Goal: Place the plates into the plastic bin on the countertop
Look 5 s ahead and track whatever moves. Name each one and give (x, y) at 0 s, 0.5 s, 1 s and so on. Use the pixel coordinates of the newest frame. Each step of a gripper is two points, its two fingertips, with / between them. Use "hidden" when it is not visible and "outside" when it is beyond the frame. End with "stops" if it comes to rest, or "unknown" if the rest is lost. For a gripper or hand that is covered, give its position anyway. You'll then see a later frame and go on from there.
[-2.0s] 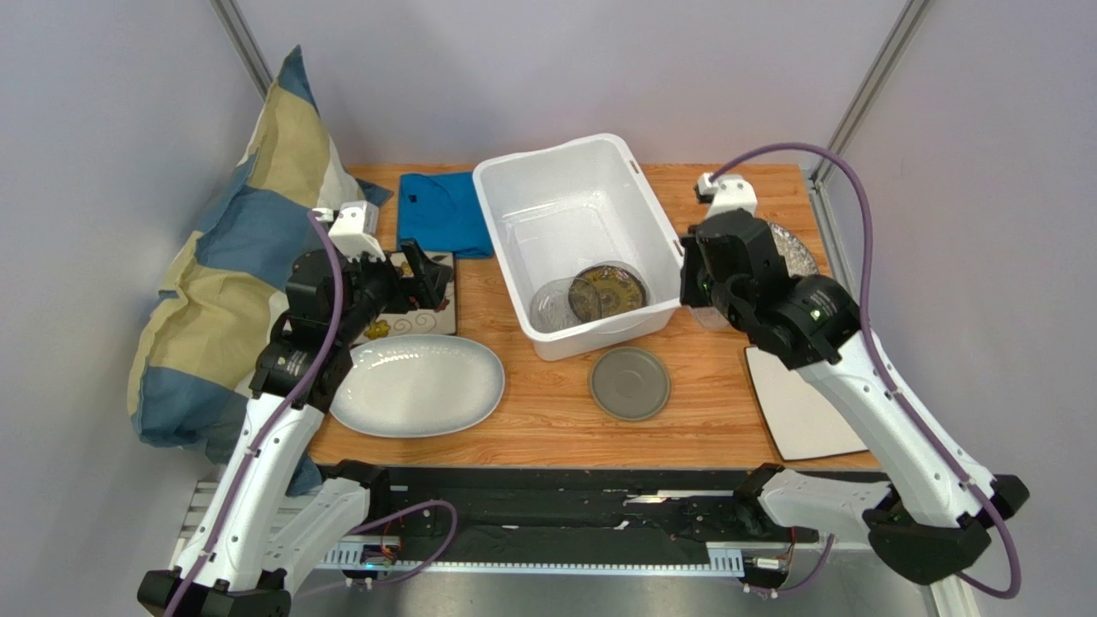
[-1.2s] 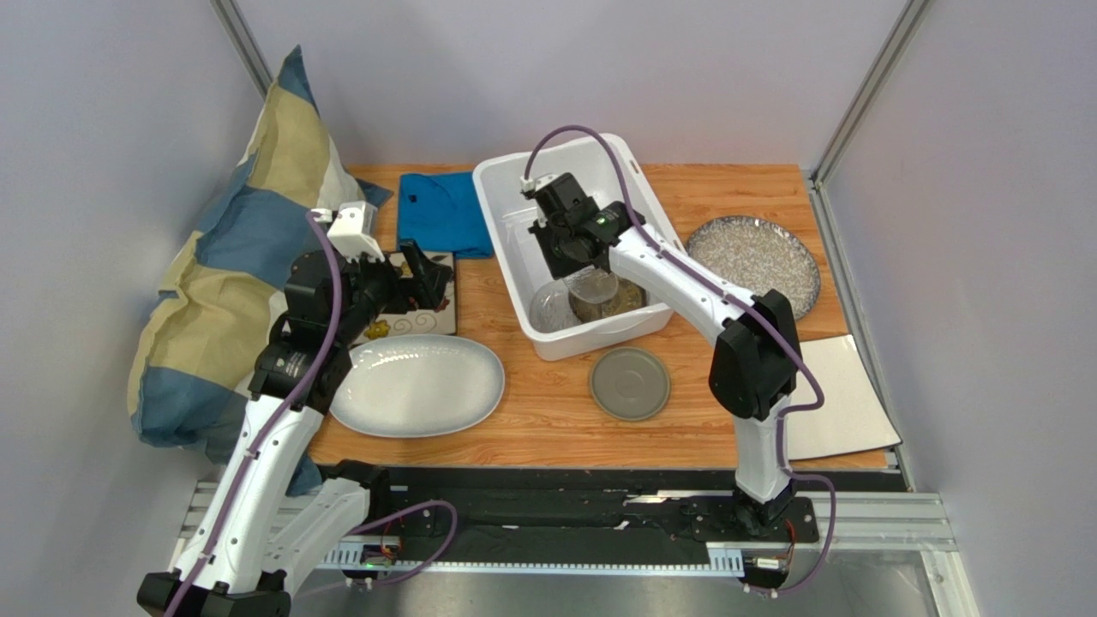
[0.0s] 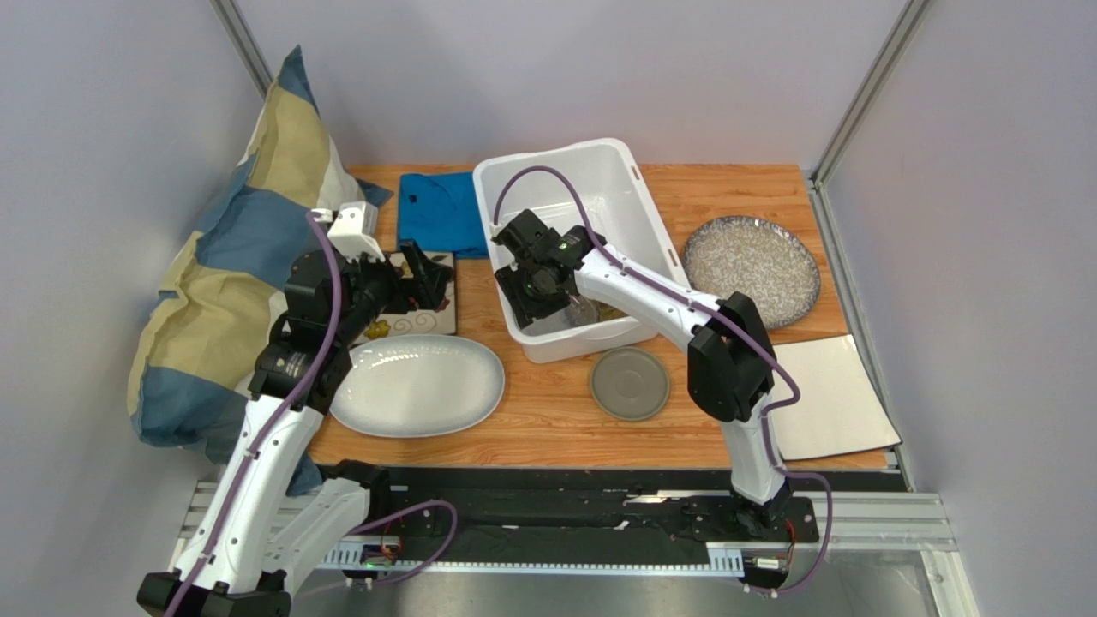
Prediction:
small gray round plate: (629, 384) (629, 384) (629, 384) (629, 384) (629, 384) (629, 384) (629, 384) (629, 384) (632, 386) (615, 395) (601, 400)
robot's right gripper: (520, 325)/(539, 318) (530, 288)/(561, 278) (564, 357)/(593, 342) (573, 408)/(597, 394) (580, 403)/(600, 393) (586, 403)/(602, 395) (589, 407)/(608, 398) (599, 425)/(616, 416) (601, 416)/(606, 413) (587, 422)/(587, 422) (575, 421)/(575, 421)

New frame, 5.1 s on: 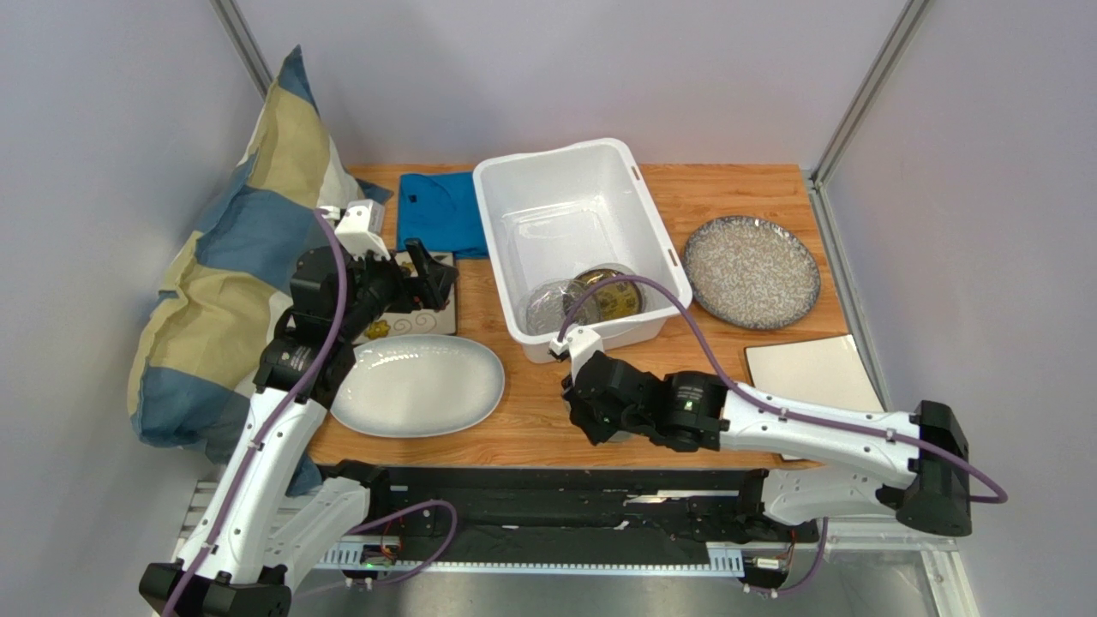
small gray round plate: (600, 401) (578, 362) (576, 280) (566, 294) (557, 306) stops
robot's right gripper: (572, 421)/(572, 421) (564, 388)/(564, 388) (558, 287)/(558, 287) (528, 297)/(528, 297) (519, 317)/(519, 317) (525, 329)/(525, 329) (521, 331)/(541, 316) (532, 318)/(555, 298) (613, 270)/(649, 258) (726, 320)/(766, 331) (724, 349)/(760, 359)

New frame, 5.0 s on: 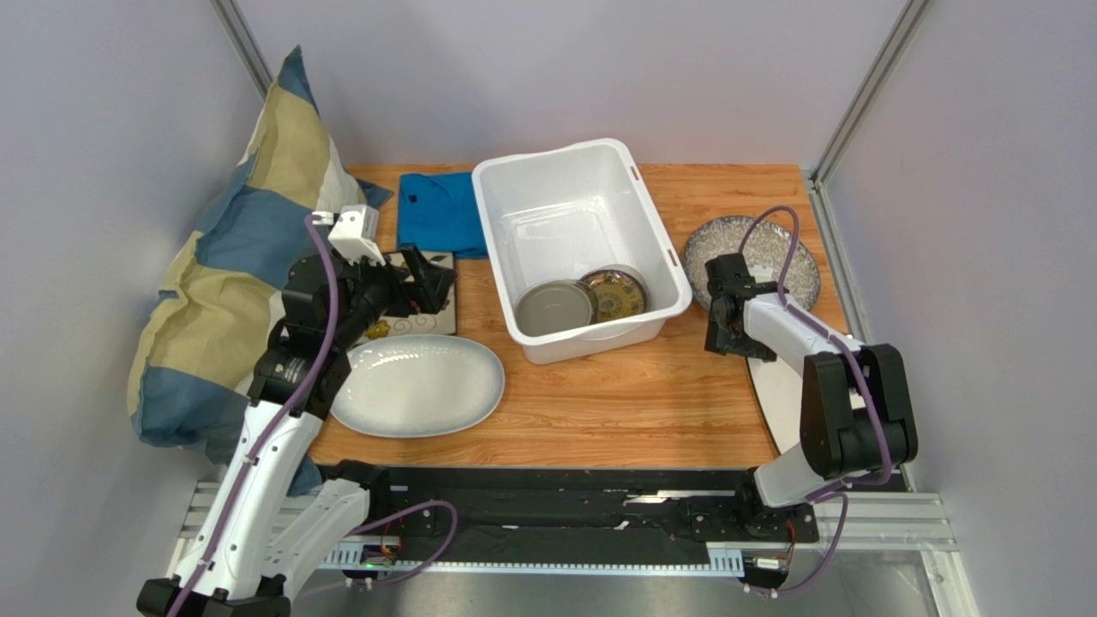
white square plate: (818, 398) (818, 398) (819, 399) (828, 404) (829, 395) (817, 385) (783, 388) (758, 397) stops
robot's left gripper: (409, 270)/(454, 271) (410, 270)/(455, 271) (412, 271)/(456, 272) (412, 271)/(456, 272) (412, 271)/(457, 272) (412, 270)/(457, 271) (422, 280)/(463, 279) stops
robot's right gripper: (724, 350)/(760, 359) (736, 348)/(769, 356) (748, 352)/(770, 357) (758, 360)/(768, 361) (757, 345)/(765, 346) (734, 341)/(743, 342) (703, 352)/(711, 353) (655, 375)/(655, 375) (711, 335)/(735, 352) (790, 389)/(806, 439) (795, 395)/(808, 444)

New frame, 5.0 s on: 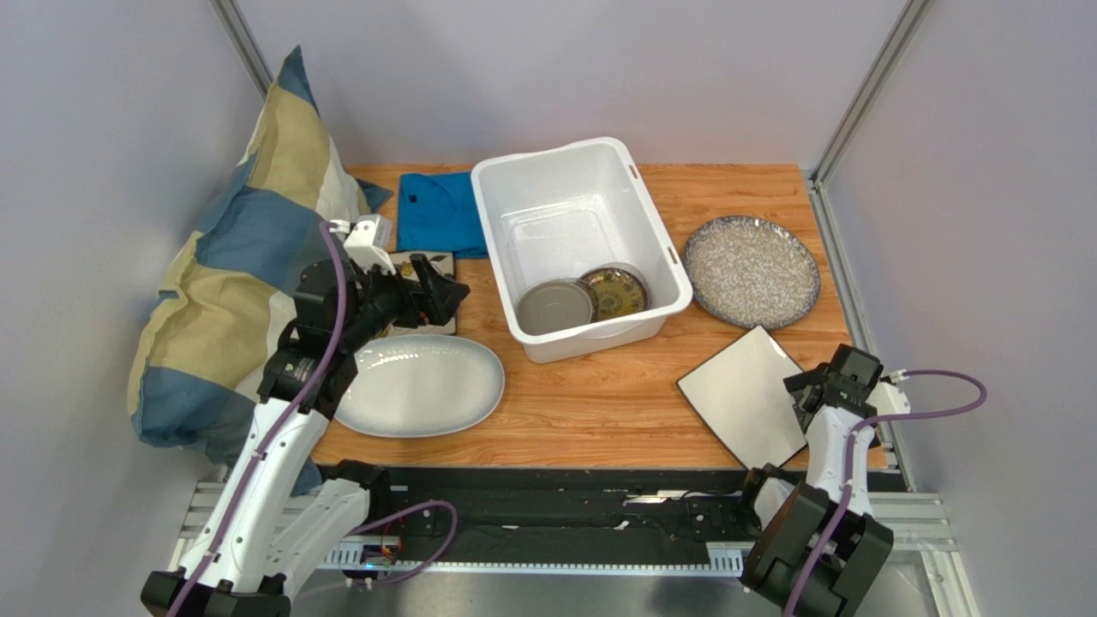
small gray round plate: (555, 308) (555, 308) (551, 308) (548, 305) (544, 297) (539, 289) stops
white square plate: (752, 399) (712, 386) (697, 387) (673, 382) (647, 373) (635, 366) (633, 359) (643, 358) (650, 360) (635, 364) (627, 368)
white plastic bin: (578, 249) (578, 249) (575, 247) (570, 243) (561, 236) (557, 229) stops
blue folded cloth: (446, 214) (446, 214) (444, 214) (437, 212) (429, 211) stops
robot's left gripper: (426, 285)/(467, 286) (426, 285)/(467, 286) (426, 285)/(467, 286) (427, 287)/(467, 288) (427, 287)/(467, 288) (428, 288)/(468, 288) (430, 288)/(469, 289) (459, 309)/(497, 316) (526, 380)/(561, 387) (557, 414)/(593, 409) (568, 433)/(605, 425)
robot's right gripper: (794, 392)/(808, 440) (746, 348)/(768, 388) (730, 357)/(754, 394) (703, 382)/(726, 416) (664, 391)/(681, 422) (657, 391)/(663, 419) (660, 406)/(661, 407) (676, 394)/(676, 394) (686, 390)/(686, 390) (671, 391)/(671, 391) (663, 397)/(663, 397)

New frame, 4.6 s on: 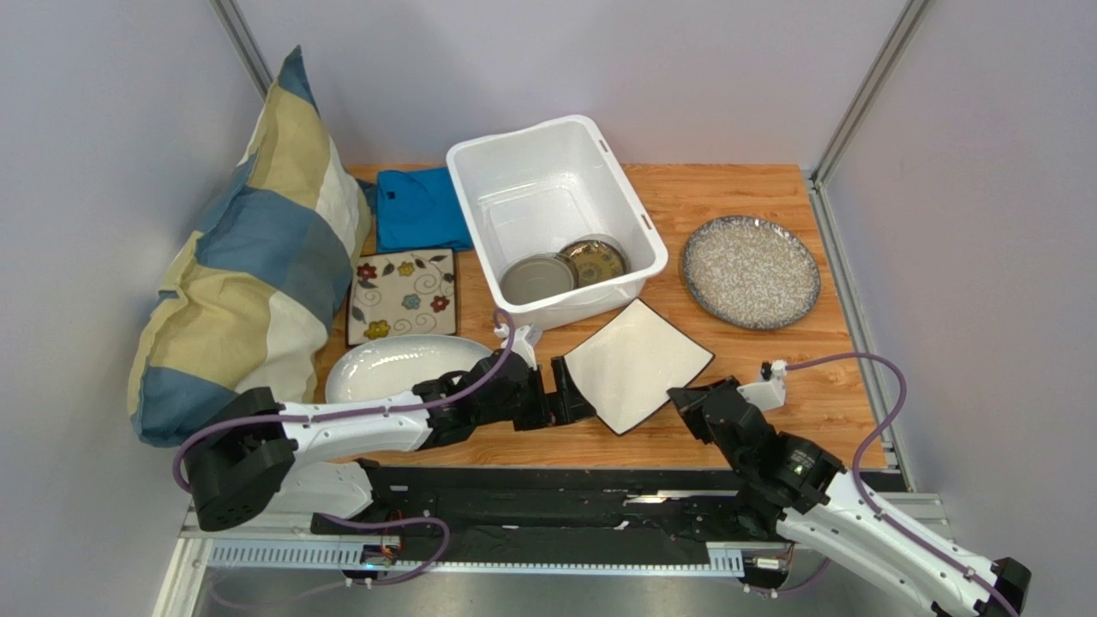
white square plate: (633, 365) (626, 368) (619, 374) (615, 375) (609, 377) (603, 379) (615, 377) (627, 377) stops
robot's left gripper: (558, 416)/(595, 410) (570, 432)/(606, 423) (579, 420)/(610, 412) (575, 418)/(601, 411) (579, 428)/(610, 419) (563, 429)/(579, 422) (579, 408)/(579, 408) (567, 406)/(581, 399) (534, 374)/(570, 367) (542, 366)/(577, 364) (563, 353)/(582, 353)
robot's right gripper: (670, 392)/(670, 392) (662, 398)/(662, 398) (653, 409)/(653, 409) (649, 414)/(649, 414) (637, 416)/(637, 416) (620, 434)/(620, 434) (615, 449)/(615, 449) (634, 407)/(645, 424) (681, 391)/(705, 418) (677, 396)/(698, 423) (672, 400)/(692, 427)

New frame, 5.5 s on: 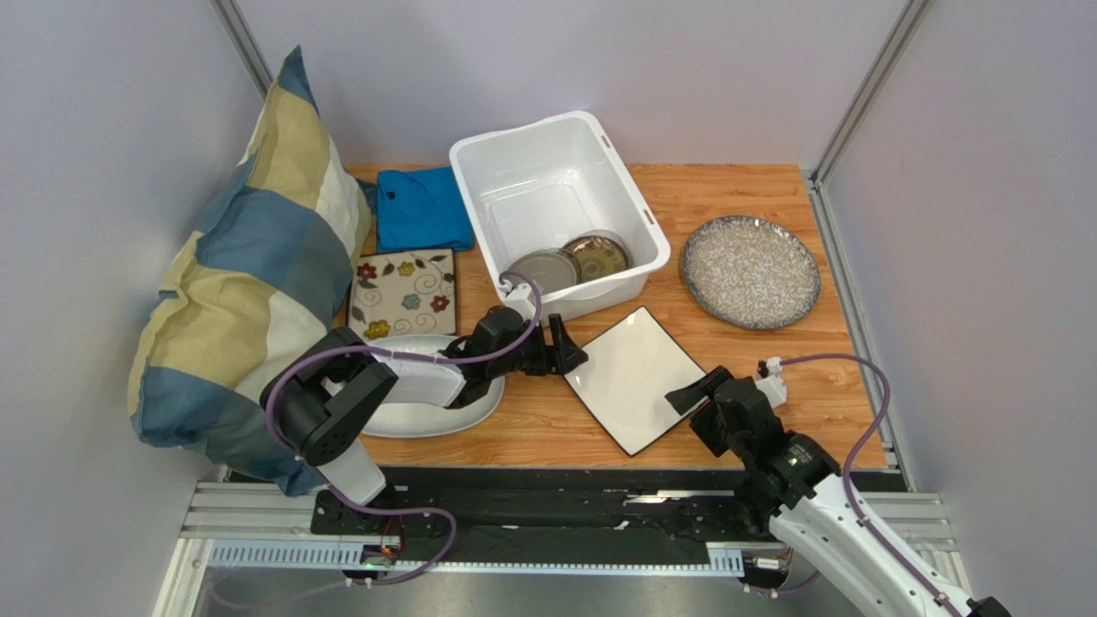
robot's left gripper: (559, 356)/(588, 357) (545, 379)/(580, 383) (563, 369)/(588, 373) (571, 366)/(579, 367) (571, 368)/(571, 368) (565, 373)/(565, 373) (561, 378)/(561, 378) (567, 375)/(567, 375) (568, 376)/(570, 377) (541, 390)/(573, 388) (567, 412)/(600, 400)
robot's right gripper: (668, 395)/(687, 421) (664, 394)/(681, 421) (661, 392)/(678, 419) (660, 394)/(676, 420) (708, 356)/(728, 389) (722, 380)/(735, 415) (708, 353)/(717, 384) (710, 370)/(712, 376) (710, 365)/(711, 365) (710, 370)/(710, 370) (691, 379)/(691, 379)

